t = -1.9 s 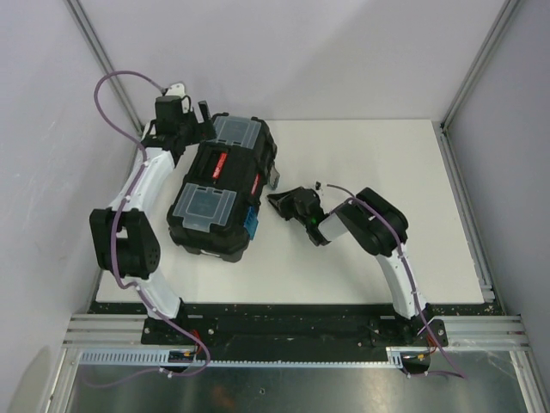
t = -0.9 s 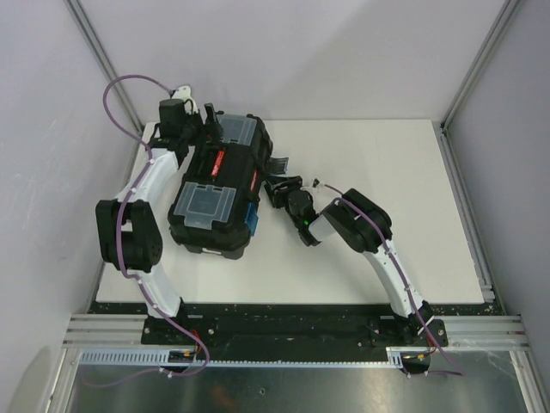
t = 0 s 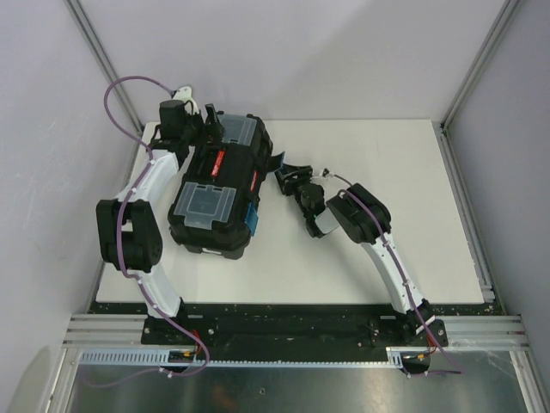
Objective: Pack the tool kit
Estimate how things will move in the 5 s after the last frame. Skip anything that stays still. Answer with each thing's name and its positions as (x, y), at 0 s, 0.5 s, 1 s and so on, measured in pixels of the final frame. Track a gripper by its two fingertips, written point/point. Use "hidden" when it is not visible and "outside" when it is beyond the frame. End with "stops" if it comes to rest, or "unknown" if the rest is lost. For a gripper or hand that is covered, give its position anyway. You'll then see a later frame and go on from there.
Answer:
robot's right gripper: (277, 162)/(277, 171) (272, 155)/(272, 167) (271, 154)/(270, 166) (269, 152)/(268, 164) (265, 161)/(266, 174) (266, 163)/(271, 175) (270, 156)/(275, 167) (263, 153)/(270, 163) (253, 149)/(264, 156) (257, 144)/(257, 145) (256, 144)/(256, 144)

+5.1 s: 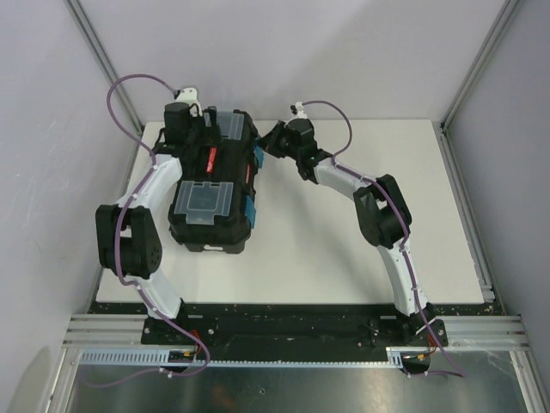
robot's left gripper: (193, 131)/(220, 129) (219, 131)/(246, 135) (220, 132)/(247, 135) (220, 131)/(247, 135) (219, 131)/(246, 135) (220, 131)/(247, 135) (220, 131)/(247, 134) (220, 131)/(246, 135) (221, 132)/(242, 135) stops
robot's right gripper: (256, 144)/(257, 144) (250, 150)/(261, 159) (249, 150)/(257, 162) (251, 154)/(253, 168) (247, 152)/(250, 165) (247, 151)/(248, 164) (246, 148)/(245, 161) (244, 146)/(243, 160) (241, 145)/(243, 158) (242, 146)/(250, 155) (236, 137)/(250, 143)

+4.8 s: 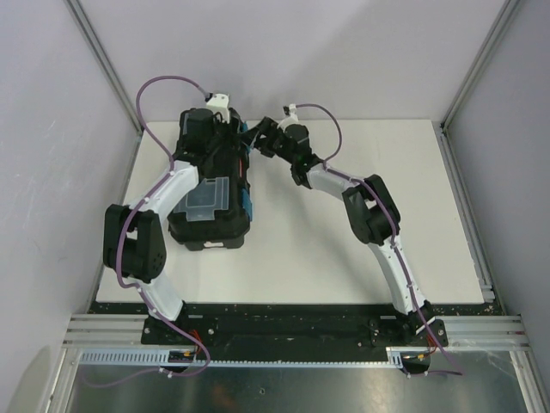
black toolbox with blue latches: (210, 179) (210, 179) (209, 179) (206, 179) (203, 179) (203, 179) (204, 178) (230, 184) (247, 191) stops
robot's left gripper: (222, 132)/(241, 135) (222, 132)/(242, 135) (218, 135)/(240, 135) (204, 141)/(226, 135) (180, 142)/(205, 133) (164, 141)/(192, 131) (168, 129)/(191, 122) (208, 124)/(227, 129) (245, 141)/(263, 150) (245, 130)/(265, 140) (250, 152)/(274, 162)
robot's right gripper: (236, 137)/(250, 143) (237, 137)/(251, 141) (236, 137)/(247, 139) (231, 136)/(234, 136) (229, 143)/(230, 144) (260, 152)/(273, 161) (258, 161)/(275, 166) (274, 166)/(292, 174) (327, 179)/(341, 189) (334, 197)/(335, 199) (320, 193)/(321, 194)

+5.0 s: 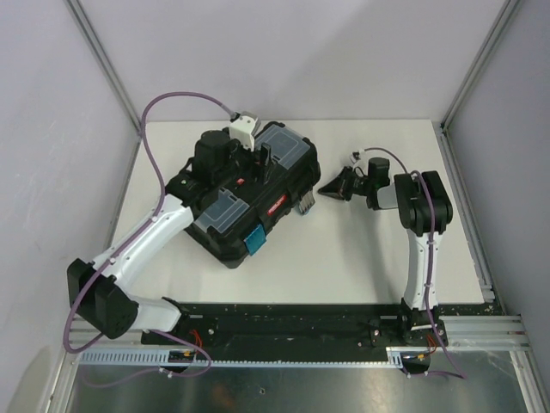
robot's left gripper: (250, 153)/(274, 163) (246, 154)/(272, 163) (249, 152)/(275, 161) (254, 147)/(280, 156) (257, 147)/(282, 155) (259, 146)/(284, 156) (285, 158)/(308, 174) (272, 155)/(299, 169) stops
robot's right gripper: (319, 191)/(319, 191) (309, 196)/(309, 196) (305, 197)/(305, 197) (303, 203)/(303, 203) (306, 189)/(306, 189) (306, 193)/(306, 193) (305, 188)/(311, 193) (304, 188)/(315, 195) (313, 185)/(323, 191) (310, 193)/(316, 200) (301, 190)/(304, 200)

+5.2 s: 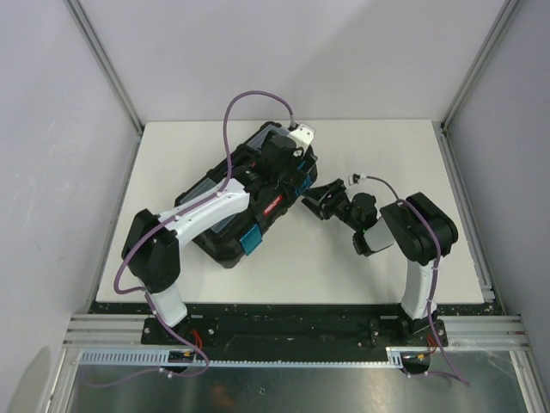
robot's left gripper: (273, 155)/(299, 170) (272, 154)/(299, 167) (272, 152)/(298, 163) (264, 148)/(291, 155) (255, 145)/(282, 150) (255, 145)/(282, 150) (255, 145)/(282, 150) (254, 144)/(281, 149) (231, 144)/(259, 147) (194, 137)/(224, 135) (190, 166)/(205, 160)
robot's right gripper: (301, 190)/(303, 198) (300, 185)/(304, 195) (300, 178)/(304, 187) (295, 170)/(300, 179) (301, 171)/(305, 181) (296, 175)/(300, 186) (297, 172)/(301, 183) (298, 171)/(306, 183) (299, 175)/(310, 188) (314, 170)/(331, 184) (348, 191)/(348, 191)

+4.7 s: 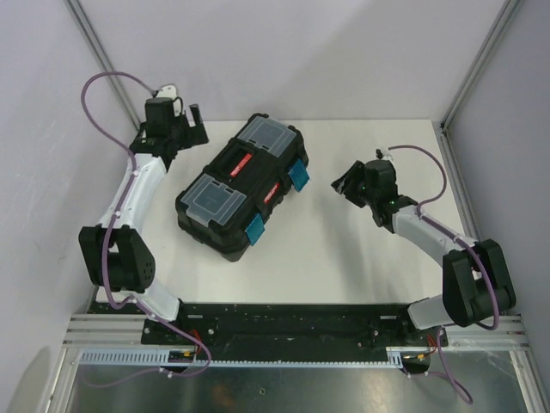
black toolbox with blue latches: (242, 187) (244, 188) (259, 199) (260, 200) (260, 200) (261, 198) (263, 194) (263, 190) (264, 187) (269, 189) (272, 190)
robot's left gripper: (177, 139)/(204, 133) (199, 169)/(208, 164) (204, 192)/(220, 187) (206, 154)/(229, 145) (234, 167)/(255, 161) (238, 165)/(257, 163) (243, 164)/(263, 165) (243, 161)/(263, 161) (242, 158)/(262, 158) (240, 164)/(263, 165) (178, 170)/(209, 167)
robot's right gripper: (334, 184)/(345, 191) (347, 193)/(347, 193) (336, 183)/(336, 183) (318, 176)/(319, 177) (314, 183)/(315, 184) (312, 187)/(313, 187) (313, 183)/(314, 183) (308, 176)/(308, 176) (301, 171)/(301, 171) (323, 164)/(337, 174) (363, 163)/(383, 174)

